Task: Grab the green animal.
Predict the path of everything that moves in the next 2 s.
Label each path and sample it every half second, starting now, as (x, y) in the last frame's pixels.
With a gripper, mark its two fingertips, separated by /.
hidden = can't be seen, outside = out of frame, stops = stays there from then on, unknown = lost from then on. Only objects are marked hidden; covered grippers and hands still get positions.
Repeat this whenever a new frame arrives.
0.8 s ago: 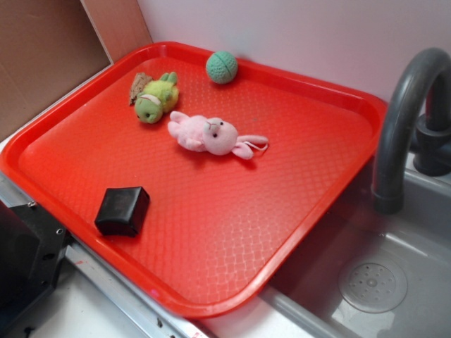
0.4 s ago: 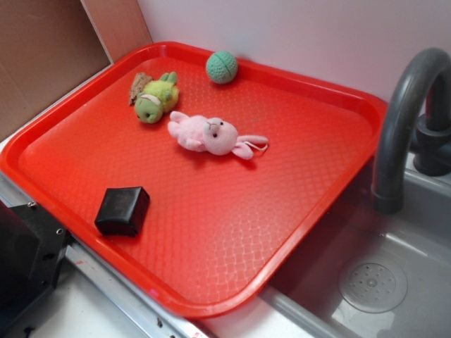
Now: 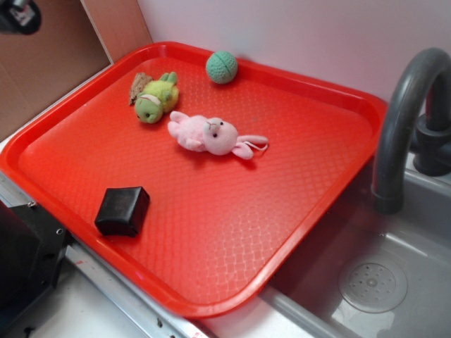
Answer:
robot's right gripper: outside/(23, 25) (25, 34)/(66, 33) (83, 49)/(119, 52) (135, 87)/(167, 93) (154, 102)/(181, 110)

